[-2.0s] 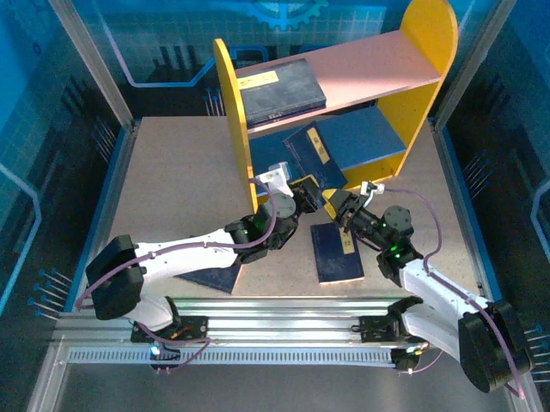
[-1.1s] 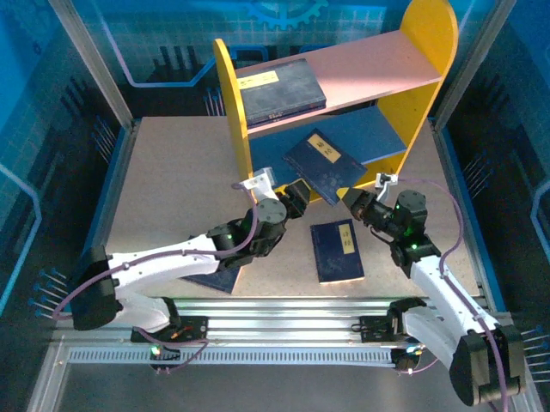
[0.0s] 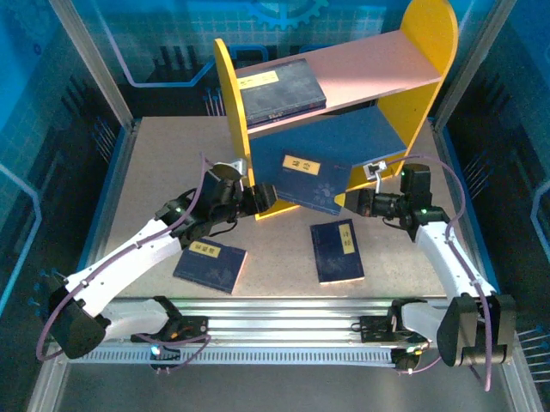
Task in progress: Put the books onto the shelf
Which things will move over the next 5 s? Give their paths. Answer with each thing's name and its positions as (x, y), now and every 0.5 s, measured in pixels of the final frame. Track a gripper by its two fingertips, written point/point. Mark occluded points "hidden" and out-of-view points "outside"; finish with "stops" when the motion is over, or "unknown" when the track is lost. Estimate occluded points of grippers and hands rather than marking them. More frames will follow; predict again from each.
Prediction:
navy book with yellow label: (312, 183) (308, 191) (308, 192) (305, 190) (302, 189) (301, 186) (301, 183) (300, 182) (301, 179) (308, 168) (306, 160)
robot's left gripper: (257, 198)/(273, 194) (269, 204)/(284, 201) (278, 199)/(278, 199) (278, 199)/(280, 199) (274, 197)/(276, 197) (274, 193)/(275, 192) (274, 192)/(275, 191) (275, 193)/(276, 192) (271, 194)/(278, 192) (267, 204)/(279, 200) (244, 212)/(259, 208)
robot's right gripper: (337, 199)/(337, 199) (334, 207)/(334, 207) (333, 209)/(334, 209) (330, 208)/(334, 211) (325, 211)/(330, 216) (323, 208)/(326, 211) (320, 210)/(325, 215) (319, 203)/(322, 208) (325, 195)/(326, 196) (337, 182)/(338, 183) (334, 172)/(335, 172)

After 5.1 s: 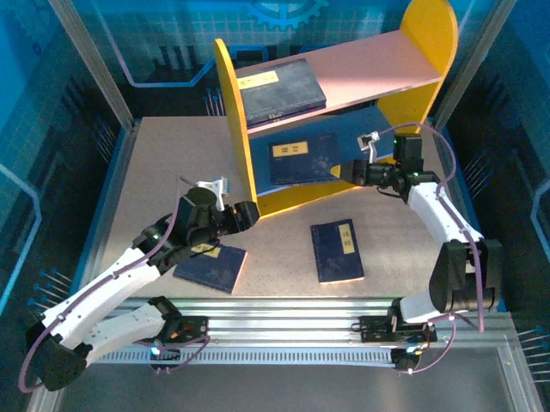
navy book with yellow label: (305, 159) (293, 160) (286, 164) stops
robot's right gripper: (333, 171)/(333, 171) (321, 167)/(321, 168) (312, 171)/(313, 171) (310, 167)/(311, 167) (308, 168)/(309, 168) (308, 169)/(309, 169) (304, 169)/(310, 169) (304, 169)/(311, 168) (305, 167)/(314, 166) stops

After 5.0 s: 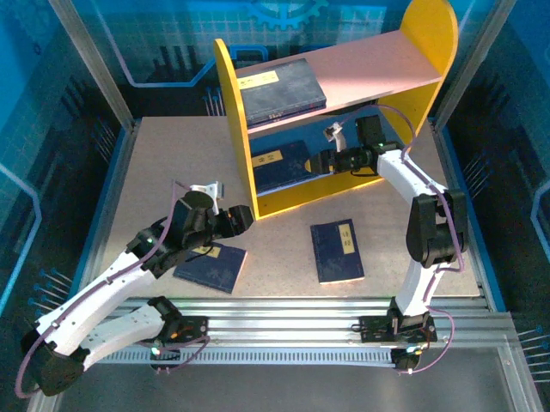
robot's left gripper: (234, 217)/(250, 213) (234, 217)/(250, 213) (234, 217)/(250, 213) (235, 220)/(252, 217) (234, 219)/(251, 216) (232, 222)/(248, 219) (231, 223)/(248, 220) (231, 223)/(248, 220) (244, 235)/(260, 230) (279, 251)/(294, 247) (292, 251)/(307, 247)
robot's right gripper: (306, 167)/(315, 166) (306, 167)/(314, 166) (305, 168)/(314, 167) (325, 165)/(336, 165) (310, 167)/(322, 166) (303, 168)/(315, 167) (300, 167)/(312, 166) (301, 167)/(313, 165) (326, 175)/(343, 173) (347, 226)/(364, 227) (342, 242)/(359, 244)

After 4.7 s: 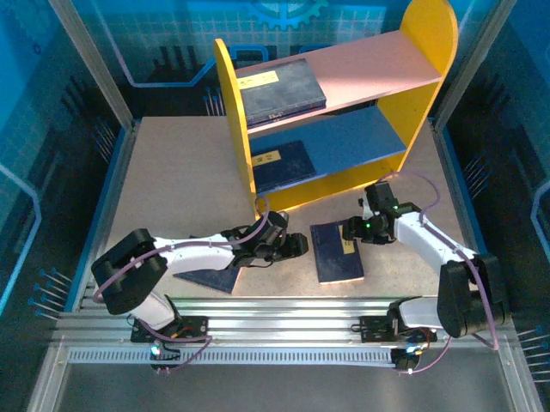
navy book with yellow label: (337, 251) (328, 253) (307, 257) (308, 257) (308, 257) (301, 255) (299, 253) (284, 247) (259, 238) (233, 225) (228, 211)
robot's left gripper: (291, 250)/(306, 247) (292, 251)/(306, 247) (276, 256)/(292, 251) (271, 258)/(287, 253) (274, 259)/(290, 254) (278, 258)/(293, 254) (288, 255)/(296, 253) (291, 251)/(294, 251) (268, 238)/(271, 238) (230, 230)/(232, 229) (225, 213)/(227, 212)
robot's right gripper: (347, 235)/(365, 237) (333, 248)/(348, 250) (314, 250)/(329, 251) (322, 251)/(333, 251) (322, 252)/(330, 252) (311, 251)/(317, 251) (308, 249)/(314, 249) (304, 248)/(314, 248) (299, 245)/(311, 244) (290, 241)/(302, 241) (265, 242)/(277, 243)

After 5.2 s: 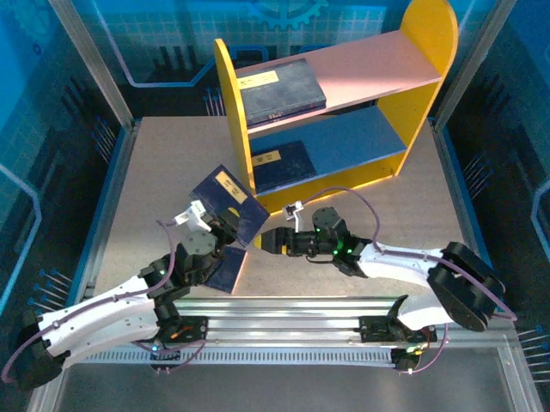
navy book with yellow label: (229, 206) (235, 205) (236, 207) (245, 209) (261, 217) (272, 220) (275, 217) (274, 217) (275, 219) (276, 217) (271, 213)
robot's left gripper: (231, 211)/(233, 210) (238, 211)/(240, 210) (236, 214)/(242, 210) (222, 216)/(239, 208) (221, 218)/(240, 212) (230, 220)/(249, 217) (236, 223)/(253, 221) (242, 222)/(254, 222) (244, 223)/(249, 222) (247, 222)/(248, 222) (243, 220)/(244, 220)
robot's right gripper: (256, 242)/(267, 244) (248, 233)/(254, 236) (248, 233)/(249, 234) (260, 232)/(261, 232) (286, 239)/(287, 238) (297, 238)/(298, 237) (299, 232)/(299, 232) (299, 236)/(299, 235) (300, 239)/(301, 238) (300, 237)/(302, 237) (303, 229)/(307, 231)

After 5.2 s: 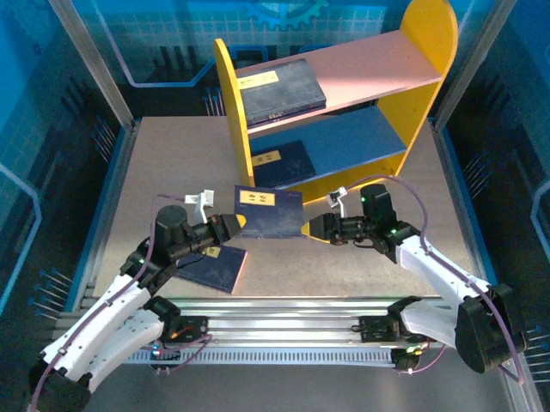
navy book with yellow label: (269, 212) (271, 210) (273, 207) (278, 201) (296, 183) (300, 169) (296, 157) (289, 155) (285, 158) stops
robot's left gripper: (243, 219)/(244, 219) (243, 216)/(244, 215) (246, 216)/(246, 216) (246, 215)/(251, 214) (230, 215)/(238, 214) (229, 221)/(237, 220) (228, 221)/(236, 220) stops
robot's right gripper: (303, 230)/(309, 234) (301, 224)/(306, 229) (300, 218)/(302, 219) (308, 212)/(309, 212) (334, 196)/(334, 196) (328, 180)/(328, 181) (322, 165)/(322, 165) (316, 158)/(317, 158) (309, 164)/(309, 164) stops

